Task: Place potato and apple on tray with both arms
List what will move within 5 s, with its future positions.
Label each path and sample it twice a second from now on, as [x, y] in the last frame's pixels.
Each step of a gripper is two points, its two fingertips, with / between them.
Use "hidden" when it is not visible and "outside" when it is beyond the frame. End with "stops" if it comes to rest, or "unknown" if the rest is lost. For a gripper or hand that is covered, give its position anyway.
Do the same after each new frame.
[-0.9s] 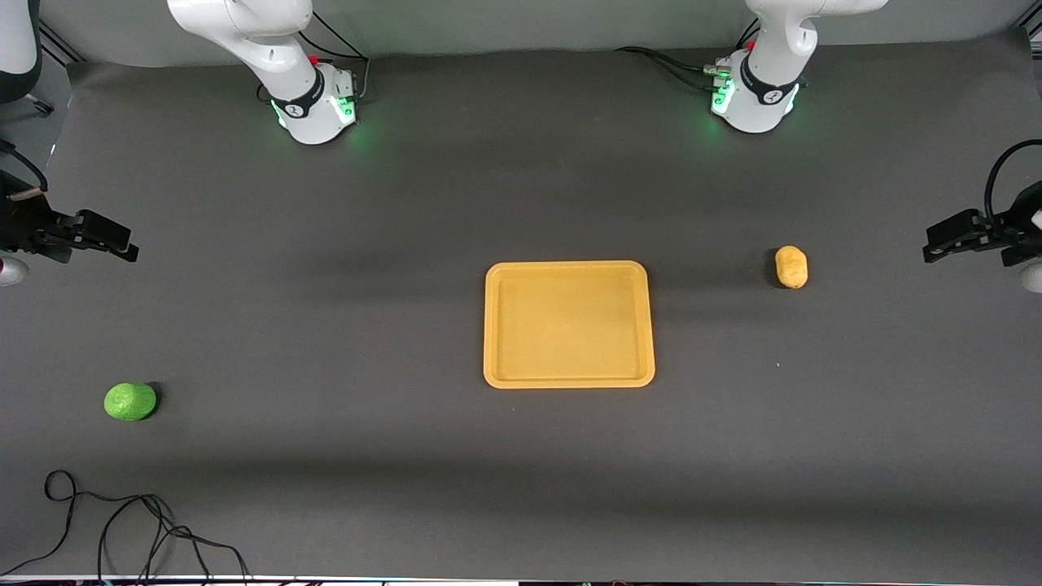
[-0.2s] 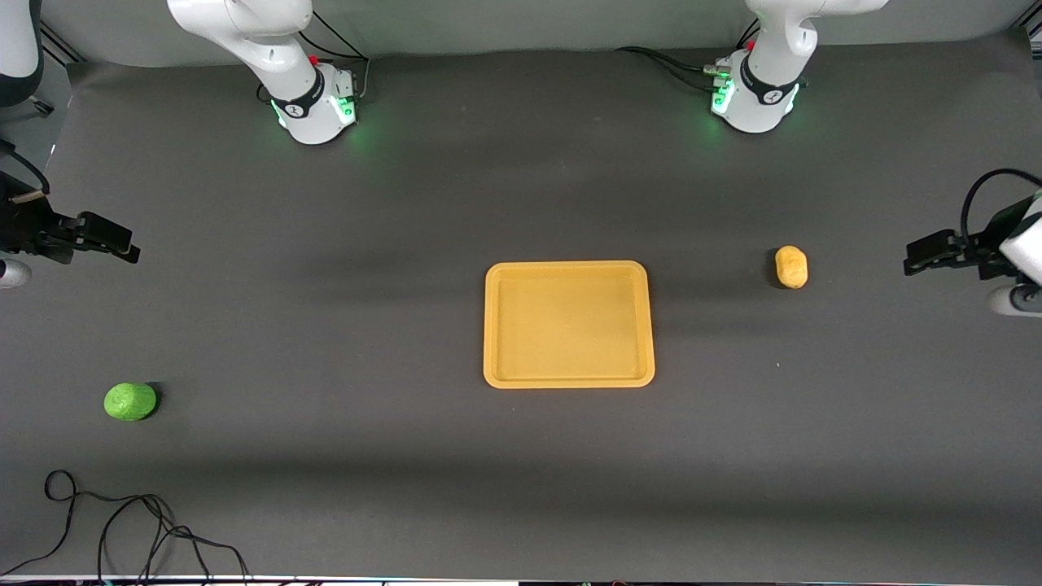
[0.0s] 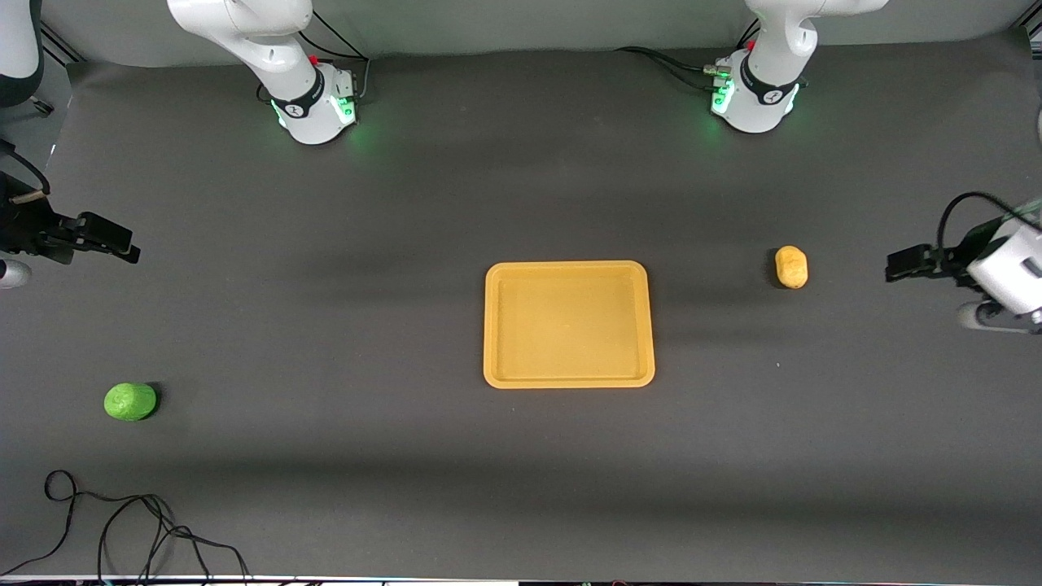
yellow potato: [791, 267] [791, 267] [791, 267] [755, 273] [718, 279] [672, 288] hidden hidden hidden [620, 313] [620, 313]
green apple: [130, 400] [130, 400] [130, 400] [130, 400] [130, 400] [130, 400] [130, 400] [125, 403] [42, 368] [103, 309] [332, 282]
robot's left gripper: [889, 276]/[954, 280] [816, 269]/[865, 271] [782, 250]/[825, 256] [773, 265]/[809, 272] [777, 275]/[804, 281] [663, 298]/[693, 297] [611, 313]/[639, 312] [608, 315]/[635, 314] [605, 320]/[639, 319] [686, 333]/[736, 326] [810, 308]/[869, 303]
robot's right gripper: [74, 258]/[135, 258] [64, 283]/[123, 283] outside/[3, 329] outside/[37, 362] [59, 403]/[103, 400] [83, 406]/[124, 404] [106, 408]/[145, 406] [113, 410]/[141, 407] [26, 378]/[62, 373] [88, 317]/[127, 317] [312, 289]/[350, 294]

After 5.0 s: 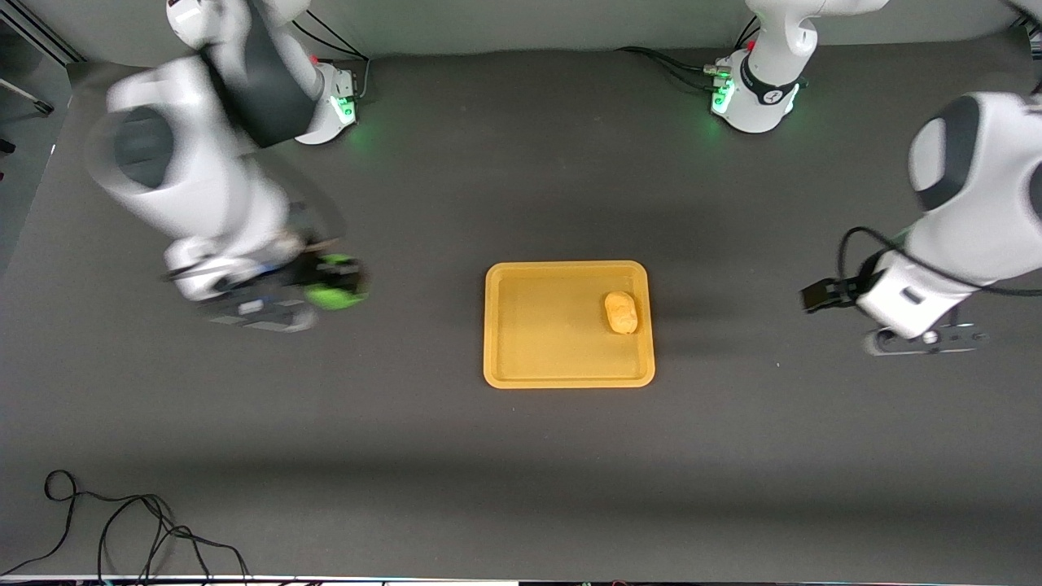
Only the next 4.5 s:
green apple: [332, 282] [519, 267] [548, 301] [551, 319] stops
robot's left gripper: [810, 308]/[869, 303] [855, 266]/[923, 269] [875, 254]/[943, 255] [882, 259]/[947, 259] [891, 233]/[960, 234] [879, 248]/[946, 249] [889, 254]/[957, 254] stops
robot's right gripper: [312, 289]/[350, 294] [498, 263]/[533, 272] [536, 303]/[567, 311] [536, 320]/[565, 328] [530, 321]/[572, 333] [494, 266]/[546, 282] [329, 260]/[388, 273] [146, 262]/[204, 267] [67, 261]/[125, 265] [64, 263]/[125, 265]

